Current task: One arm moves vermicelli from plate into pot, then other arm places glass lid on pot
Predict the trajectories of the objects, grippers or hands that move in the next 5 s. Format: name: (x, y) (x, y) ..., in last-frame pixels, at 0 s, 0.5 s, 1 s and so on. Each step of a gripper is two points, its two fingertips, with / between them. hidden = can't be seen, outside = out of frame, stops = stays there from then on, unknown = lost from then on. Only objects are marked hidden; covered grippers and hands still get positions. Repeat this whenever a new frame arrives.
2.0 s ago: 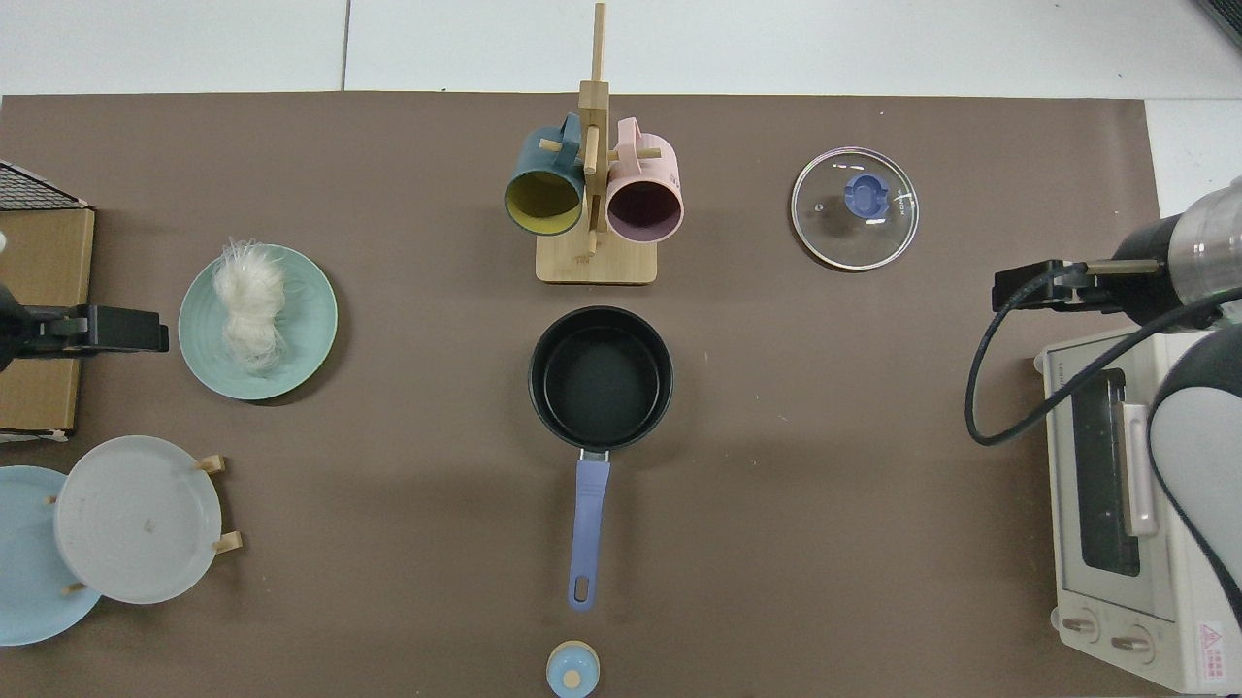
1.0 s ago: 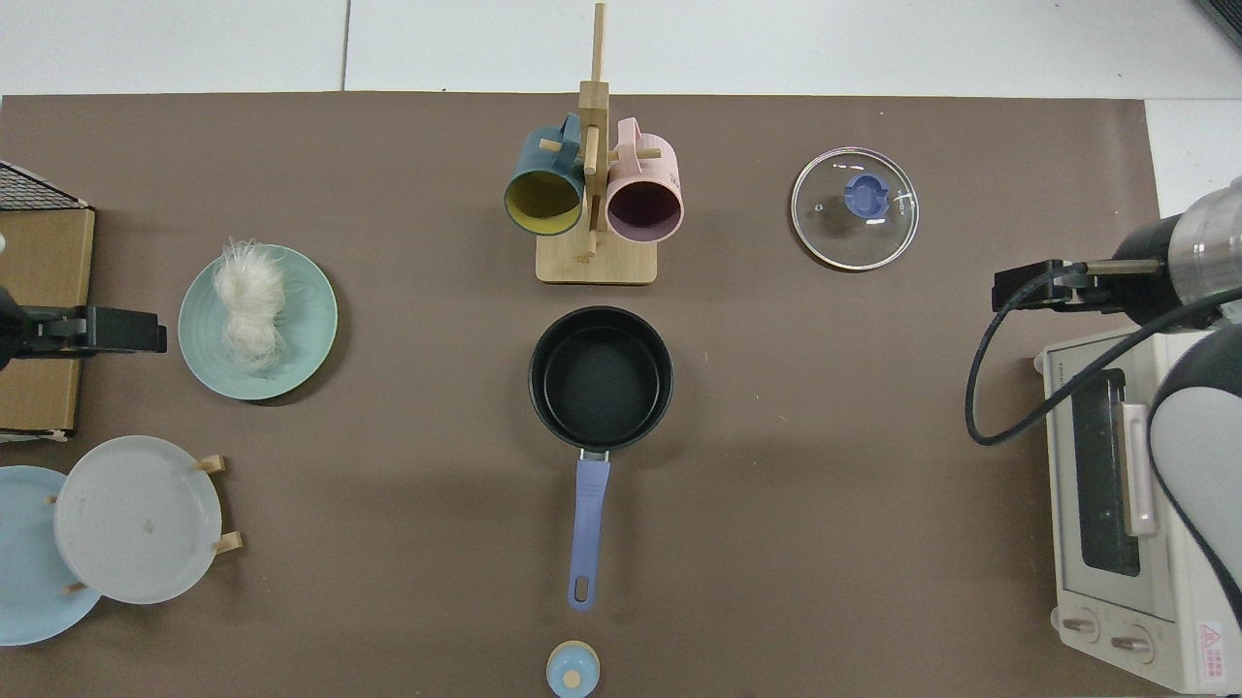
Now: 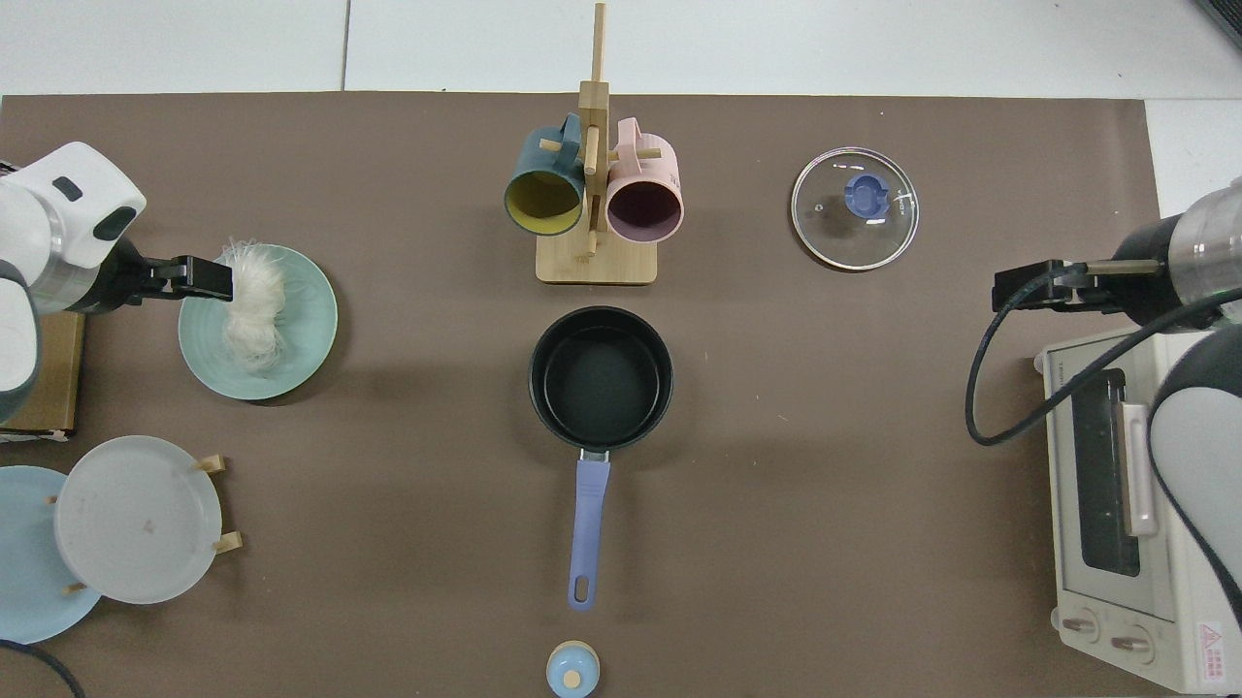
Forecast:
white vermicelli bundle: (248, 306) (248, 306) (248, 306) (244, 297) (259, 281) (401, 347) (553, 371) (603, 378) stops
robot's left gripper: (223, 291)/(137, 295) (272, 301)/(198, 311) (282, 288)/(212, 300) (287, 311)/(245, 318) (259, 273)/(227, 278) (420, 342)/(384, 348) (567, 363)/(535, 371) (613, 370)/(586, 378) (621, 366)/(594, 374) (624, 366)/(598, 375) (634, 359)/(584, 376)
robot's right gripper: (1104, 302)/(1002, 300) (1104, 302)/(1002, 300) (1104, 302)/(1002, 300) (1104, 302)/(1002, 300) (1104, 302)/(1002, 300) (1104, 302)/(1002, 300) (1133, 304)/(1030, 299) (1071, 205)/(980, 207) (932, 186)/(861, 192) (916, 191)/(848, 196) (893, 192)/(828, 199)

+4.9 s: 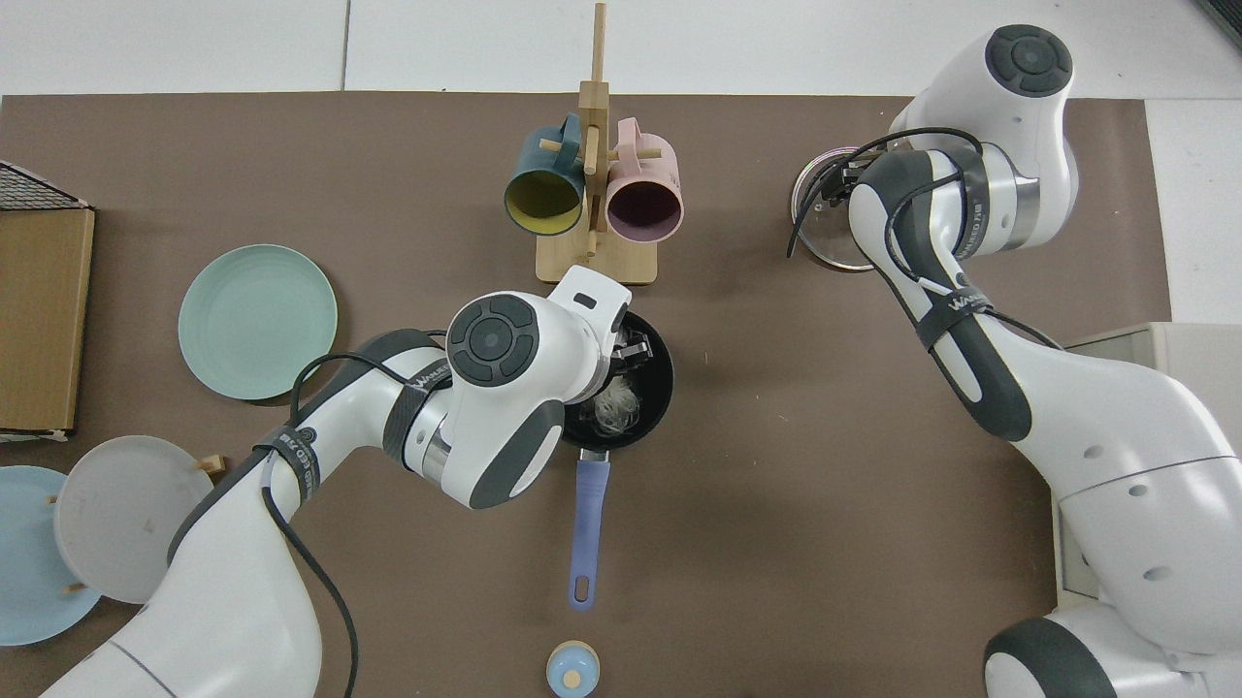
glass lid with blue knob: (854, 209) (854, 209) (856, 209) (858, 209) (872, 208) (889, 252) (786, 313) (676, 349) (624, 363) (617, 366) (611, 367)
robot's left gripper: (630, 363)/(589, 376) (631, 352)/(564, 374) (561, 320)/(480, 343) (349, 311)/(245, 325) (196, 329)/(84, 329) (191, 323)/(87, 328) stops
robot's right gripper: (902, 192)/(836, 198) (898, 190)/(832, 197) (889, 187)/(846, 192) (890, 187)/(847, 192) (910, 177)/(863, 182) (945, 220)/(890, 225) (833, 294)/(777, 292) (703, 350)/(648, 347) (663, 351)/(612, 348) (649, 351)/(598, 349) (644, 349)/(595, 347)

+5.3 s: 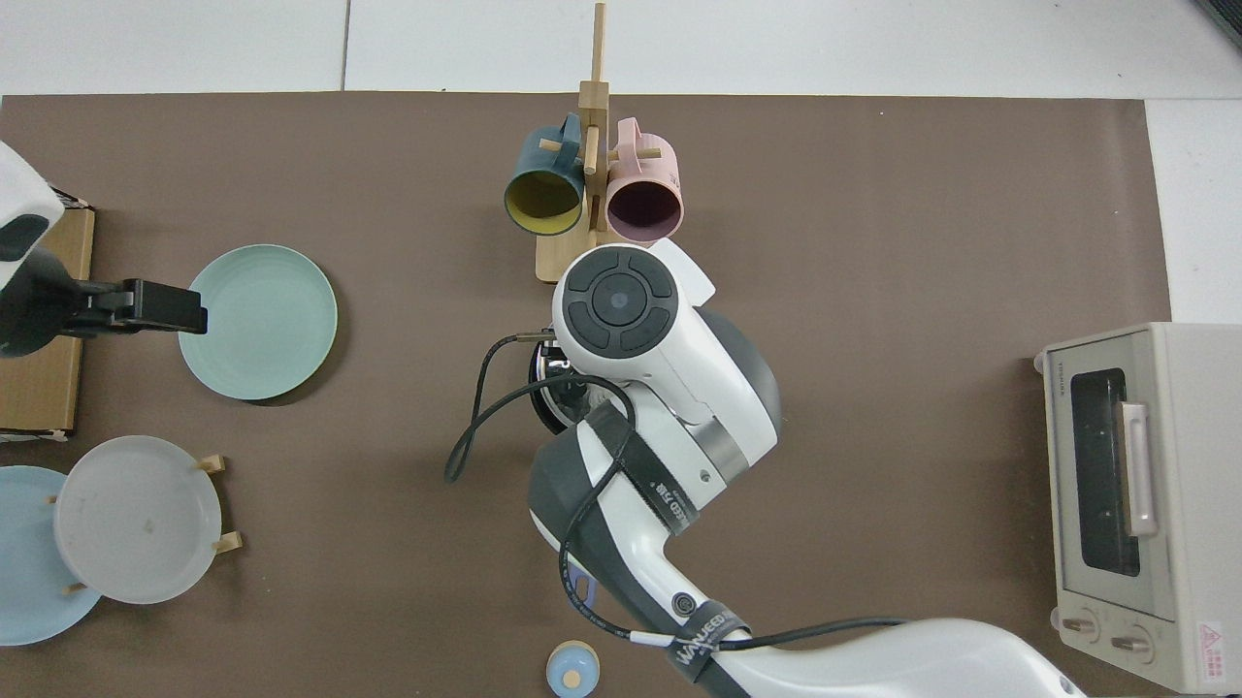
robot's right gripper: (640, 352)/(591, 350) (638, 353)/(588, 351) (628, 361)/(578, 360) (628, 361)/(578, 361) (637, 358)/(577, 357) (649, 348)/(571, 345) (741, 310)/(654, 306) (861, 271)/(770, 267) (983, 276)/(880, 271) (1005, 327)/(900, 323) (1030, 327)/(930, 321)

